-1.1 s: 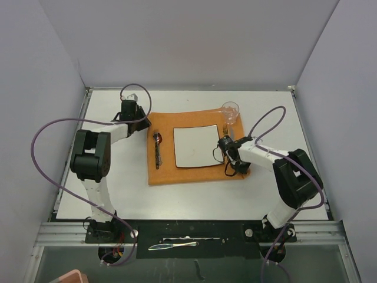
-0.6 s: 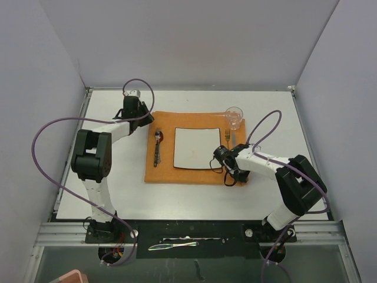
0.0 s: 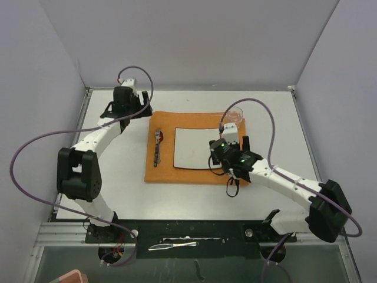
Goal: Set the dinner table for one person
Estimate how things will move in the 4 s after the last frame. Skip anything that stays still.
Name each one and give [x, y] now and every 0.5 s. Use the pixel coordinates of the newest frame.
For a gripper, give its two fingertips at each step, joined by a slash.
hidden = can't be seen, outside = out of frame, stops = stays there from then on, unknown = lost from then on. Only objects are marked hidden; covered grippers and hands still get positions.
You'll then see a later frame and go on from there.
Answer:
robot's left gripper: [135, 111]/[151, 109] [118, 120]/[141, 127] [105, 139]/[128, 141] [106, 152]/[127, 150] [110, 150]/[130, 150] [113, 148]/[133, 149] [112, 147]/[131, 148] stops
robot's right gripper: [220, 155]/[242, 152] [231, 124]/[255, 115] [246, 139]/[269, 135] [249, 146]/[270, 144] [249, 144]/[269, 142] [246, 149]/[265, 146] stops

